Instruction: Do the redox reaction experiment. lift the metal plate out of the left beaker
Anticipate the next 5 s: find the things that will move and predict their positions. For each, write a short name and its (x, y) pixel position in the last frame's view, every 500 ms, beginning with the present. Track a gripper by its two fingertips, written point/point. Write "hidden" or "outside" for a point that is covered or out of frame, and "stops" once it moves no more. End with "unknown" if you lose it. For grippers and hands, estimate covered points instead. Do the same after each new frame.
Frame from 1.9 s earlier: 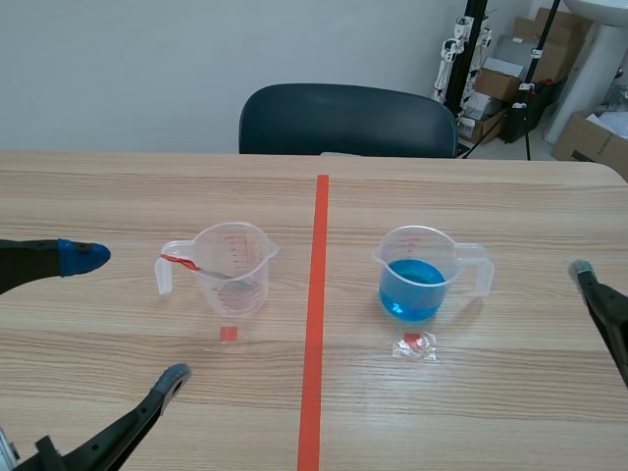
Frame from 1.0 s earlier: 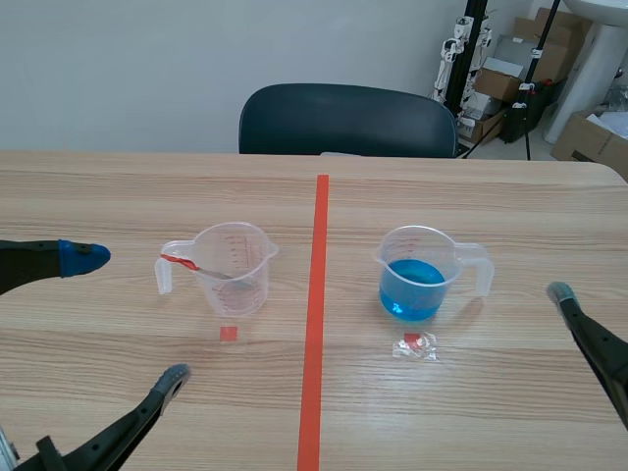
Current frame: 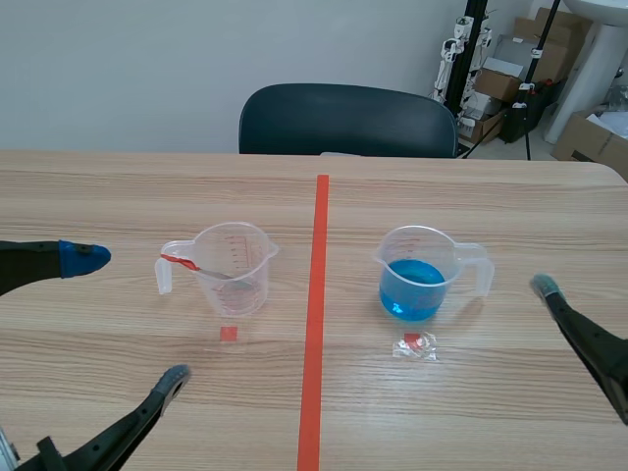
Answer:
robot's left gripper: (101, 267)/(174, 366) (93, 299)/(169, 384) (47, 388)/(121, 455) (67, 374)/(143, 412) (94, 392)/(170, 438) (61, 367)/(147, 412) (72, 368)/(159, 410) stops
robot's right gripper: (555, 279)/outside (507, 261)/(607, 150) (445, 269)/(523, 150) (390, 280)/(443, 162) (337, 321)/(366, 190) (316, 303)/(350, 191) (259, 303)/(293, 193) (205, 278)/(241, 169) (190, 321)/(217, 218) (165, 320)/(194, 213) (182, 331)/(195, 223)

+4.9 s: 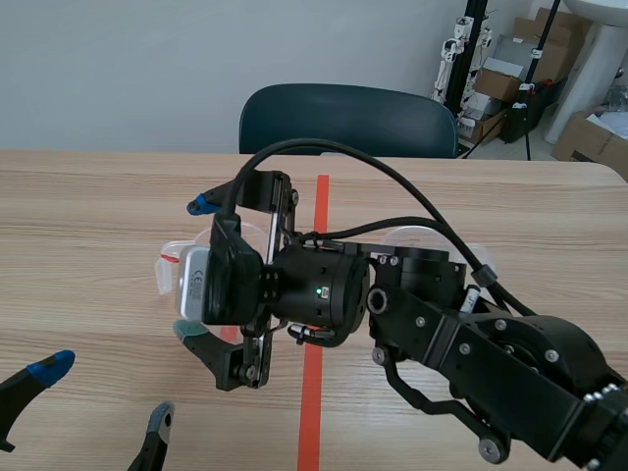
metal plate with red tab: (220, 278) (220, 278) (220, 278) (218, 280) (215, 277) (219, 260) (220, 245) (223, 240) (221, 232) (213, 223) (209, 204)
robot's right gripper: (182, 320)/(198, 214) (180, 334)/(191, 224) (176, 331)/(187, 219) (181, 275)/(182, 270) (182, 266)/(183, 263) (199, 225)/(200, 223) (213, 195)/(214, 194) (220, 191)/(222, 189) (221, 177)/(223, 176) (202, 154)/(204, 153) (216, 107)/(218, 106)

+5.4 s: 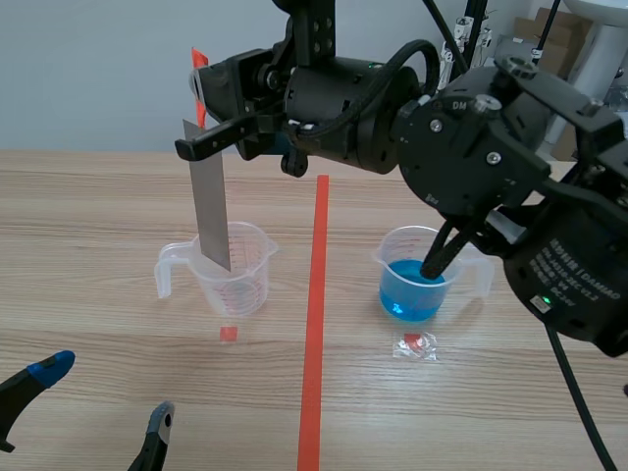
metal plate with red tab: (208, 184) (213, 130) (204, 110) (204, 103) (208, 99) stops
robot's right gripper: (209, 77)/(211, 77) (220, 30)/(222, 30) outside outside stops

